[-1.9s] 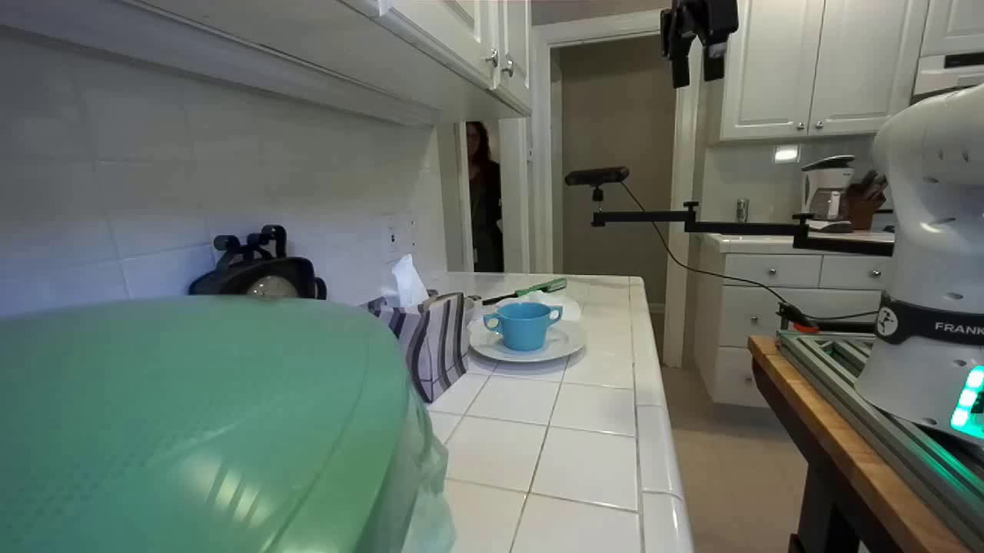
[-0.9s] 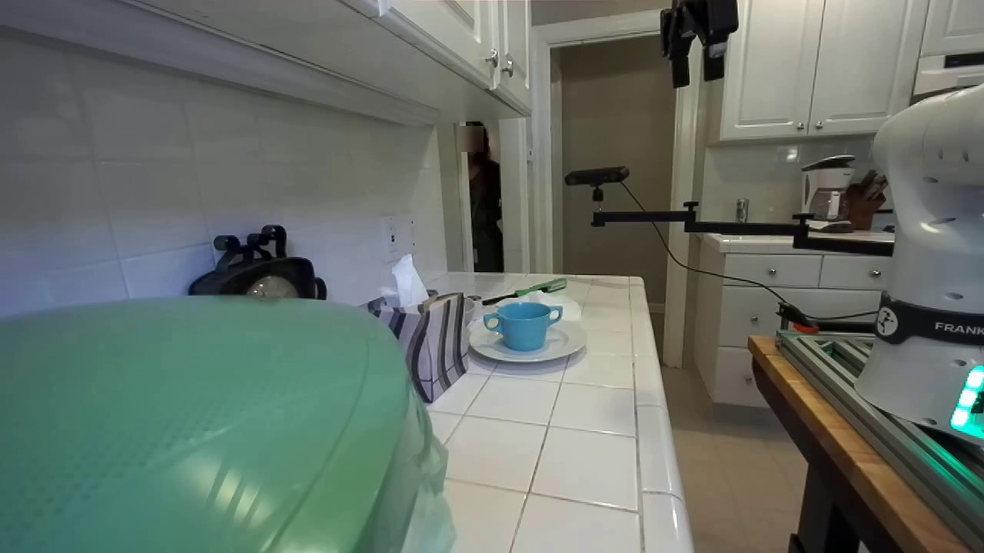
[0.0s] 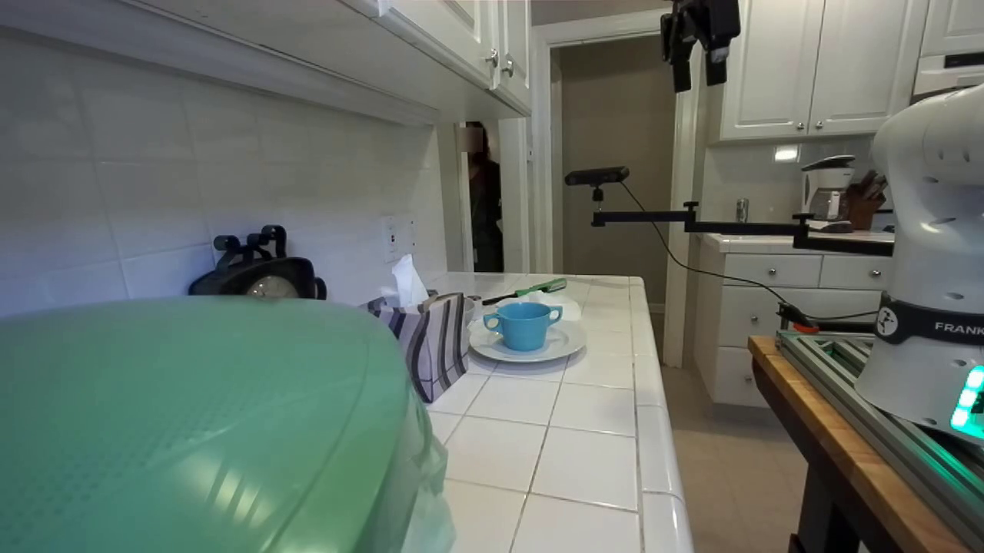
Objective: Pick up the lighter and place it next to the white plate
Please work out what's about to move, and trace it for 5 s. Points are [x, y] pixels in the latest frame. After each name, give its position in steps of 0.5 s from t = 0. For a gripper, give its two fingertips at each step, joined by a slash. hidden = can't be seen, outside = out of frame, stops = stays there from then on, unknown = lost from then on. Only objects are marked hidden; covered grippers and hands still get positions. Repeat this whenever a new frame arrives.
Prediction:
gripper: [682, 91]/[713, 85] [634, 159]/[658, 164] [577, 199]/[591, 213] [552, 208]/[559, 225] [550, 223]/[554, 242] [546, 235]/[548, 255] [546, 242]/[549, 263] [547, 249]/[550, 270] [536, 261]/[538, 282] [533, 268]/[534, 287] [524, 274]/[527, 292]

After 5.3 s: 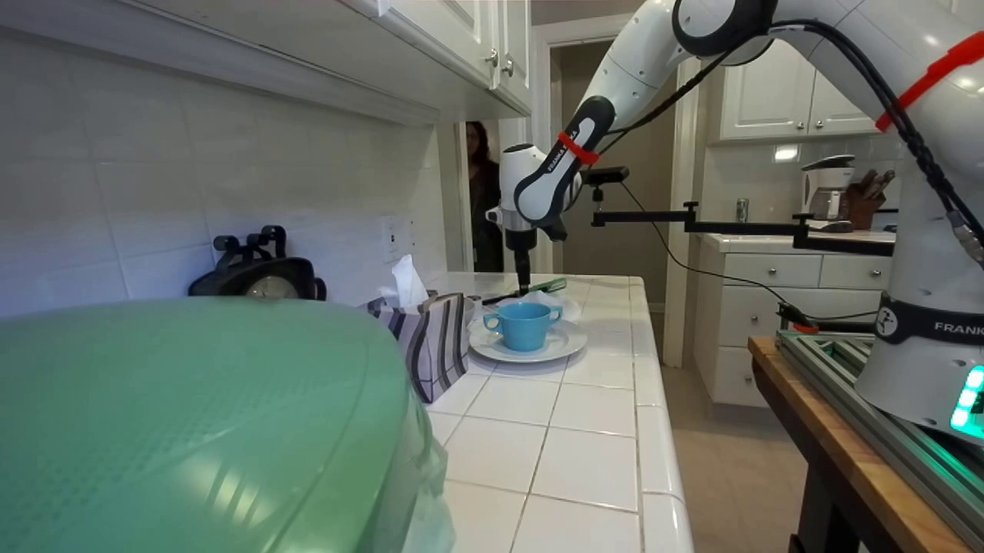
green long-neck lighter: [527, 292] [527, 292] [527, 292] [529, 292] [529, 292] [524, 282] [535, 268] [548, 259] [557, 256] [559, 258] [555, 269]
gripper: [521, 277]/[524, 294] [518, 280]/[522, 297] [517, 285]/[520, 298] [515, 290]/[517, 298] [514, 291]/[516, 298] [512, 281]/[513, 287] [527, 267]/[528, 272] [538, 259]/[536, 264] [544, 259]/[538, 264] [547, 258]/[542, 263] [544, 271]/[537, 275]

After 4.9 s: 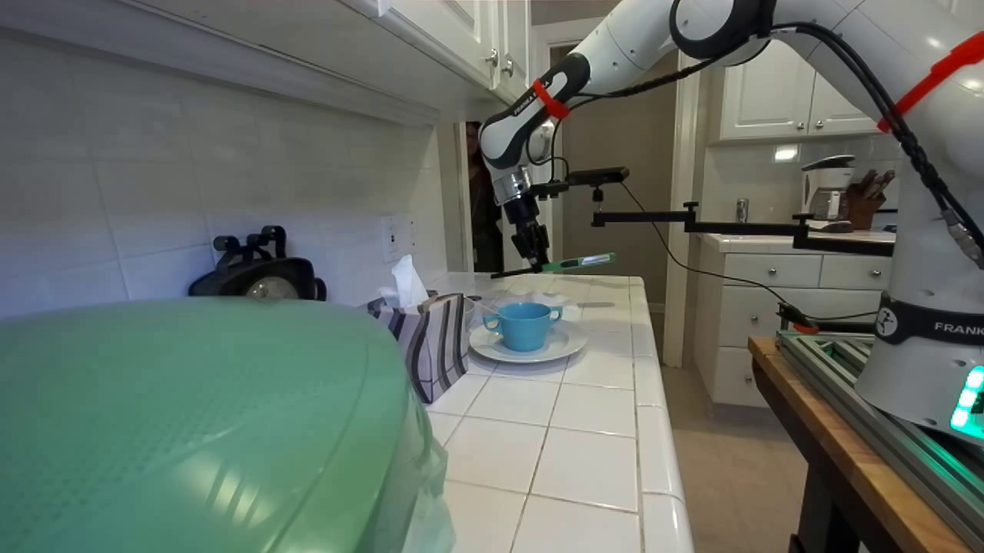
green long-neck lighter: [557, 266] [550, 277] [543, 287] [541, 291] [540, 298] [538, 304] [535, 309] [532, 313] stops
gripper: [547, 268]/[540, 272] [537, 279]/[529, 283] [532, 290]/[523, 295] [531, 288]/[521, 293] [530, 295]/[519, 300] [528, 303]/[516, 308] [526, 307]/[514, 312] [523, 310]/[511, 315] [519, 312]/[507, 317] [527, 298]/[504, 308] [554, 272]/[537, 285]

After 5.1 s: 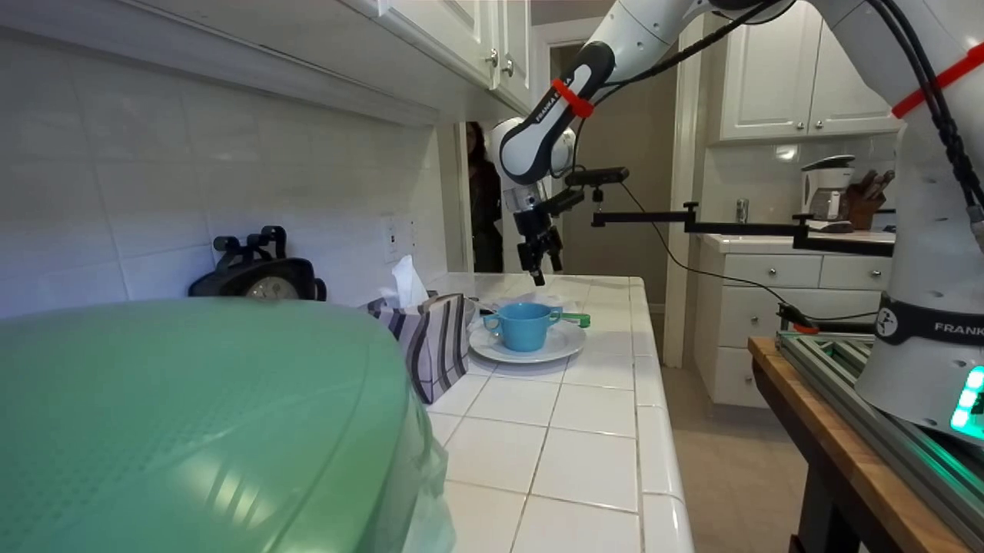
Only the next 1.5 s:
gripper: [558, 270]/[542, 284] [573, 256]/[565, 270] [579, 221]/[577, 231] [581, 192]/[584, 199]

